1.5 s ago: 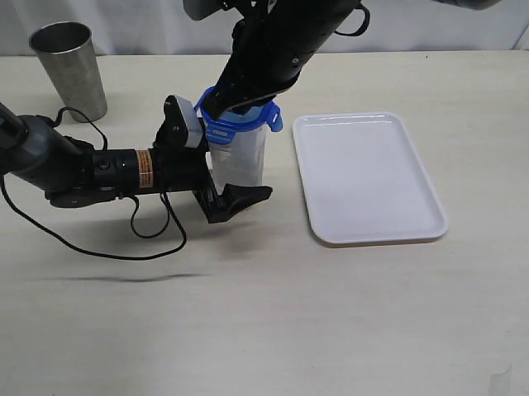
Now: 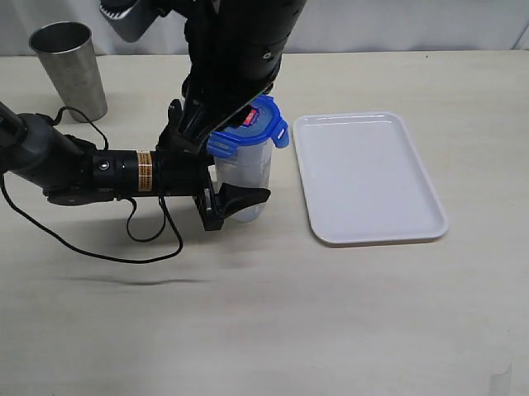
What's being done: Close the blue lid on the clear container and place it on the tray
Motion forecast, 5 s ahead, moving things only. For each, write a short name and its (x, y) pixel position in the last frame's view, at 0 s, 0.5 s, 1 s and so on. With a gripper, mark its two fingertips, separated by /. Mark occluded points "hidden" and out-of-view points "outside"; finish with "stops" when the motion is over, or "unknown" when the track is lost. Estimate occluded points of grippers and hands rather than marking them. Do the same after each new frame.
blue snap lid: (246, 122) (245, 122) (245, 122) (245, 122) (246, 125) (246, 123) (244, 125) (242, 124) (240, 125) (233, 123) (234, 123)
robot's right gripper: (209, 130)/(231, 94) (217, 163)/(235, 128) (228, 166)/(239, 131) (223, 170)/(231, 130) (199, 165)/(223, 135) (254, 115)/(261, 77) (290, 144)/(271, 106) (282, 147)/(264, 114) (277, 151)/(262, 124) (264, 158)/(252, 131) (259, 163)/(247, 131)

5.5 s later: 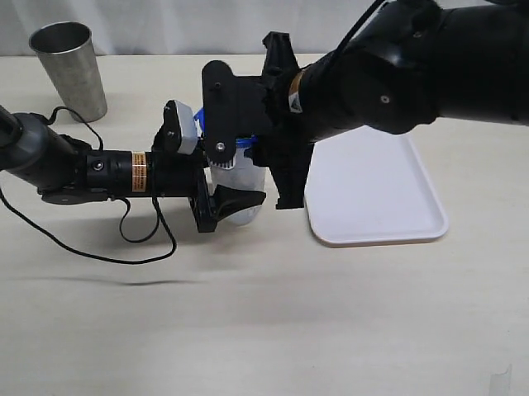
clear plastic container: (238, 172) (241, 174) (243, 177) (245, 179) (243, 180) (244, 184) (242, 194) (246, 213) (243, 218) (242, 223) (252, 200)
blue snap lid: (236, 120) (240, 132) (244, 144) (246, 154) (243, 159) (246, 166) (247, 189) (259, 213) (267, 225) (290, 241) (282, 191)
robot's left gripper: (253, 158)/(266, 198) (262, 161)/(269, 208) (264, 159)/(268, 210) (264, 159)/(268, 210) (265, 161)/(267, 214) (265, 165)/(267, 217) (265, 181)/(253, 236) (275, 198)/(259, 253) (276, 198)/(259, 253) (270, 203)/(251, 257) (283, 185)/(272, 242)
robot's right gripper: (249, 164)/(246, 129) (220, 150)/(235, 117) (242, 141)/(266, 123) (250, 155)/(272, 135) (243, 176)/(259, 161) (258, 157)/(273, 136) (275, 151)/(285, 104) (246, 204)/(242, 156) (242, 220)/(237, 176) (291, 253)/(283, 214) (250, 187)/(253, 145)

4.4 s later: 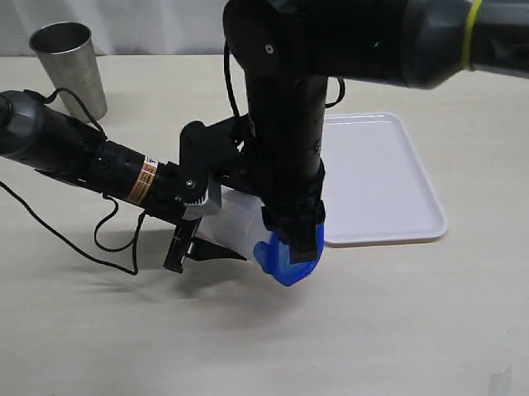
clear plastic container: (241, 226) (251, 203) (261, 180) (267, 158) (266, 137) (263, 128) (262, 126) (262, 126) (262, 125) (261, 121) (260, 120)
blue snap lid: (291, 247) (283, 198) (275, 148) (268, 107) (261, 77) (257, 64) (255, 61) (255, 61) (255, 60) (252, 56) (251, 54)
robot's left gripper: (271, 202)/(252, 256) (281, 187)/(270, 243) (285, 153)/(287, 208) (286, 140)/(295, 189) (283, 128)/(296, 174) (275, 112)/(296, 146) (275, 112)/(296, 146) (275, 112)/(296, 146) (274, 111)/(296, 144) (272, 106)/(295, 139) (271, 104)/(295, 137)
robot's right gripper: (286, 253)/(279, 213) (249, 193)/(251, 151) (254, 99)/(268, 74) (314, 72)/(319, 68) outside outside outside outside outside outside outside

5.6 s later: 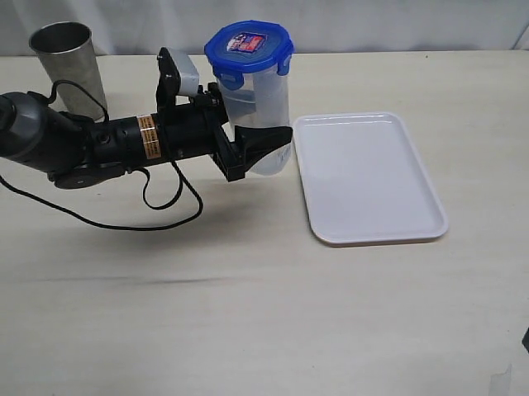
clear plastic container: (259, 116) (259, 116) (259, 116) (260, 117) (260, 117) (260, 117) (260, 117) (293, 87) (345, 100) (338, 88) (331, 76)
blue snap lid: (249, 49) (250, 50) (250, 50) (250, 52) (250, 52) (250, 52) (250, 52) (305, 32) (381, 76) (377, 88) (374, 101)
robot's left gripper: (270, 100)/(294, 133) (270, 100)/(294, 133) (270, 100)/(294, 133) (270, 101)/(294, 134) (270, 102)/(294, 135) (270, 102)/(294, 135) (270, 102)/(294, 135) (297, 77)/(325, 114) (324, 84)/(340, 133) (297, 86)/(290, 136) (297, 38)/(267, 85)

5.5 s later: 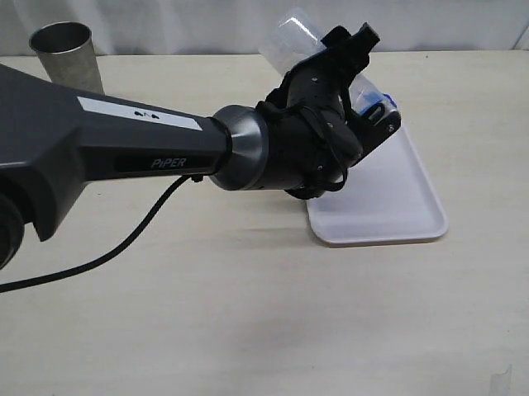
clear plastic container: (324, 64) (388, 111) (408, 115) (387, 121) (380, 114) (378, 113) (380, 117) (381, 120) (379, 121) (376, 123) (374, 125)
blue snap lid: (370, 113) (438, 116) (459, 77) (409, 70) (393, 69) (390, 69) (392, 76) (393, 81) (391, 79) (388, 77) (384, 74)
robot's left gripper: (338, 44)/(298, 85) (373, 89)/(371, 144) (400, 109)/(422, 156) (401, 117)/(426, 154) (377, 105)/(409, 132) (374, 111)/(406, 135) (380, 118)/(409, 146) (369, 122)/(405, 158) (363, 115)/(395, 155) (343, 126)/(371, 163) (332, 116)/(364, 150)

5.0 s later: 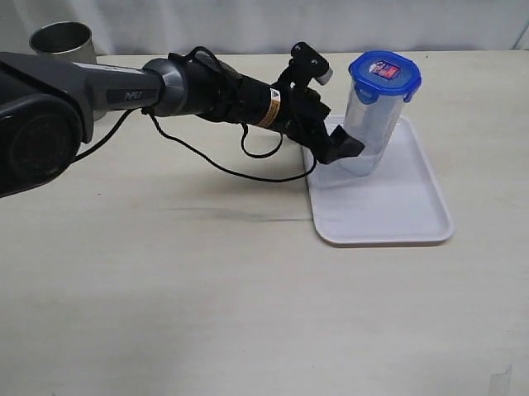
robot's left gripper: (332, 116)/(364, 150) (337, 107)/(337, 107) (202, 68)/(202, 68) (121, 129)/(121, 129) (177, 64)/(177, 64) (102, 37)/(102, 37) outside outside outside outside outside

